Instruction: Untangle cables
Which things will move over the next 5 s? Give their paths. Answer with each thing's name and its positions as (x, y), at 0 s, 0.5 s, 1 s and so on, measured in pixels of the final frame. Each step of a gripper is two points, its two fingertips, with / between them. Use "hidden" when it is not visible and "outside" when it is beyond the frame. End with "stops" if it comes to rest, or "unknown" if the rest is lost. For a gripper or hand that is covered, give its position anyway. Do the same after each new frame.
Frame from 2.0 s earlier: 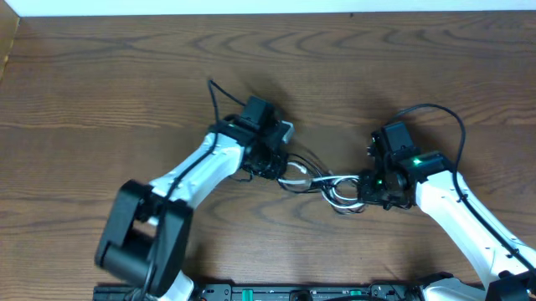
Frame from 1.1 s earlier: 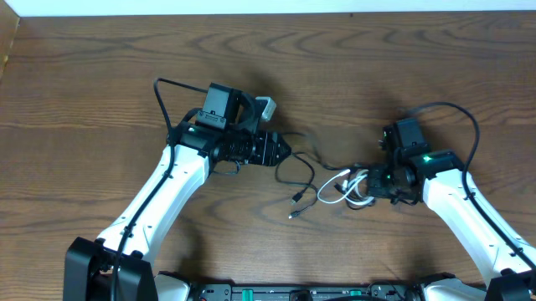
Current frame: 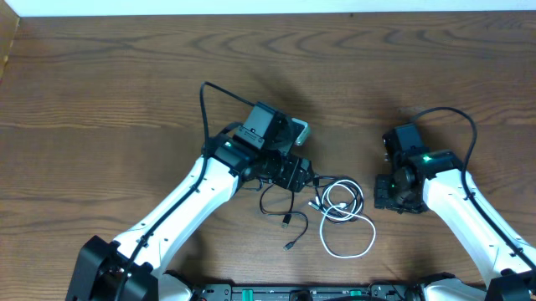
white cable: (343, 216) (343, 216) (343, 216) (340, 215) (336, 203) (332, 190) (329, 187) (326, 183) (323, 178) (319, 172) (311, 151)
thin black cable: (289, 205) (289, 205) (289, 206) (289, 207) (293, 203) (297, 199) (296, 199) (296, 195) (297, 188) (298, 181) (302, 155)
thick black cable: (339, 199) (339, 199) (339, 199) (337, 197) (335, 188) (334, 179) (332, 177) (328, 173) (324, 169) (320, 164) (315, 149)
robot's left gripper: (289, 166)/(313, 177) (296, 177)/(323, 183) (297, 186)/(323, 192) (297, 186)/(324, 192) (314, 174)/(338, 180) (327, 161)/(349, 167) (329, 159)/(351, 152) (328, 156)/(347, 143) (336, 150)/(343, 145) (335, 142)/(336, 141) (331, 130)/(332, 130)
robot's right gripper: (381, 200)/(401, 204) (374, 185)/(402, 193) (354, 193)/(374, 197) (354, 198)/(354, 198) (347, 158)/(347, 158) (347, 167)/(347, 167) (344, 167)/(344, 167) (340, 168)/(340, 168) (338, 168)/(338, 168) (336, 172)/(345, 171) (357, 163)/(377, 169)

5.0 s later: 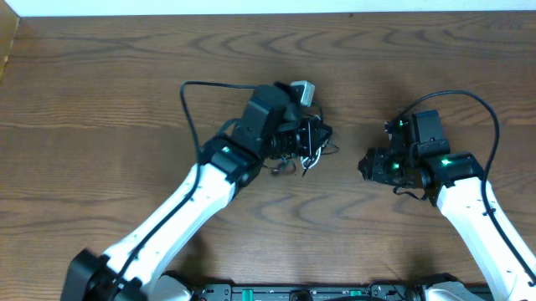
white cable: (311, 150) (315, 156) (319, 158) (323, 160) (318, 154) (306, 144) (272, 158) (280, 151) (308, 134) stops
thin black cable: (301, 156) (308, 146) (312, 147) (317, 147) (294, 140) (276, 130) (266, 136) (285, 129) (316, 115) stops
thick black cable: (315, 149) (317, 152) (321, 153) (326, 155) (328, 157) (319, 153) (279, 166) (283, 165) (310, 156) stops
robot's left gripper: (330, 130)/(331, 130) (331, 132)/(332, 132) (333, 132)/(334, 132) (343, 142)/(344, 143) (260, 139)/(262, 139) (254, 136)/(256, 136) (244, 133)/(246, 133) (291, 94)/(307, 102) (244, 147)/(279, 150) (252, 139)/(286, 141) (271, 153)/(302, 156)
robot's right gripper: (359, 164)/(379, 169) (331, 146)/(346, 158) (330, 147)/(343, 160) (332, 158)/(333, 159) (388, 167)/(388, 167) (404, 155)/(406, 156) (414, 153)/(432, 156) (401, 150)/(427, 157) (383, 147)/(410, 155) (339, 160)/(361, 158) (323, 166)/(333, 164)

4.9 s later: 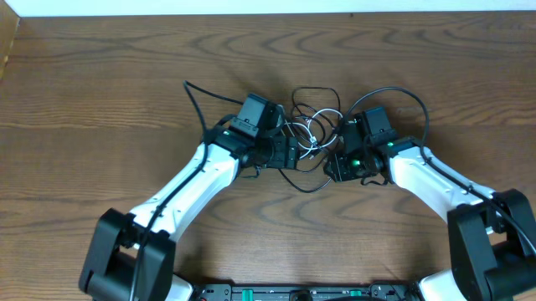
white cable: (307, 134) (308, 134) (312, 135) (332, 154) (328, 140) (330, 132) (341, 127) (343, 127) (349, 130) (376, 135) (376, 135)
thin black cable: (316, 115) (316, 115) (314, 116) (327, 122) (332, 130) (335, 130) (341, 128) (342, 127) (343, 125) (364, 125) (364, 125)
thick black cable: (309, 156) (308, 159) (318, 155) (343, 150) (356, 113) (368, 105) (389, 89) (392, 101) (423, 140) (421, 161) (415, 163)
robot's right gripper: (325, 169)/(338, 167) (323, 173)/(323, 173) (340, 148)/(340, 148) (354, 123)/(354, 123) (385, 69)/(385, 69) (406, 61)/(406, 61) (452, 20)/(452, 20) (430, 66)/(430, 66) (517, 118)/(517, 118) (457, 129)/(475, 140) (378, 167)/(394, 170)

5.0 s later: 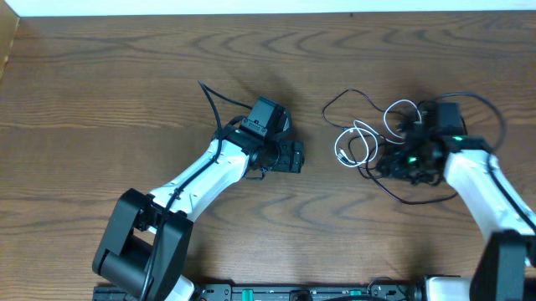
white cable: (376, 135) (376, 135) (376, 135) (372, 131) (350, 110) (373, 124) (380, 129) stops
thin black cable: (364, 125) (364, 125) (364, 125) (358, 122) (329, 107) (326, 104) stops
thick black cable: (415, 163) (412, 165) (409, 167) (400, 160) (370, 114) (388, 118) (410, 130) (431, 142) (444, 149) stops
robot's right gripper: (378, 167)/(394, 170) (368, 181)/(383, 180) (369, 188)/(372, 188) (344, 171)/(344, 171) (364, 78)/(364, 78) (420, 92)/(420, 92) outside outside (431, 106)/(450, 116) (421, 116)/(440, 122) (413, 118)/(435, 115)

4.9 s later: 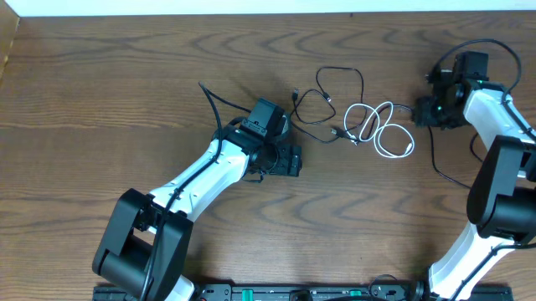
white cable: (380, 130) (380, 130) (385, 129) (391, 128) (399, 123) (399, 123) (399, 122) (399, 121) (399, 120) (374, 102) (328, 51)
thick black cable: (444, 149) (444, 149) (448, 152) (452, 155) (471, 164) (489, 174) (499, 181) stops
robot's right gripper: (414, 117)/(436, 116) (409, 121)/(431, 115) (413, 117)/(426, 114) (424, 119)/(424, 119) (529, 120)/(529, 120) (534, 98)/outside (461, 88)/(477, 94) (390, 99)/(407, 102) (361, 97)/(370, 97) (346, 95)/(346, 95) (362, 50)/(362, 50)

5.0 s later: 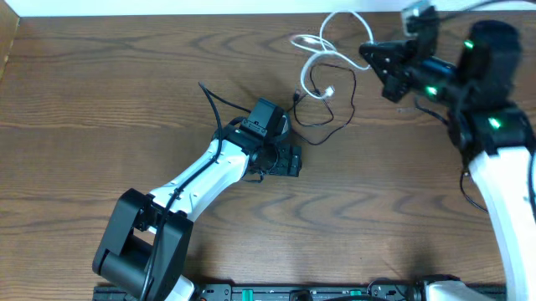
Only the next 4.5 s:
white cable: (328, 51) (333, 107) (338, 162) (335, 165) (330, 167) (316, 167) (306, 154) (293, 145) (289, 140) (303, 144)
robot's left gripper: (270, 163)/(301, 166) (270, 163)/(301, 166) (271, 162)/(302, 165) (286, 156)/(315, 160) (311, 145)/(336, 154) (321, 128)/(343, 139) (296, 111)/(311, 113) (248, 114)/(262, 112) (200, 117)/(212, 111) (181, 124)/(193, 117)
robot's right gripper: (362, 50)/(362, 50) (374, 116)/(374, 116) (341, 145)/(341, 145) (336, 153)/(336, 153) (332, 156)/(332, 156) (318, 156)/(318, 156) (317, 157)/(317, 157) (319, 159)/(319, 159) (335, 158)/(335, 158) (379, 154)/(379, 154)

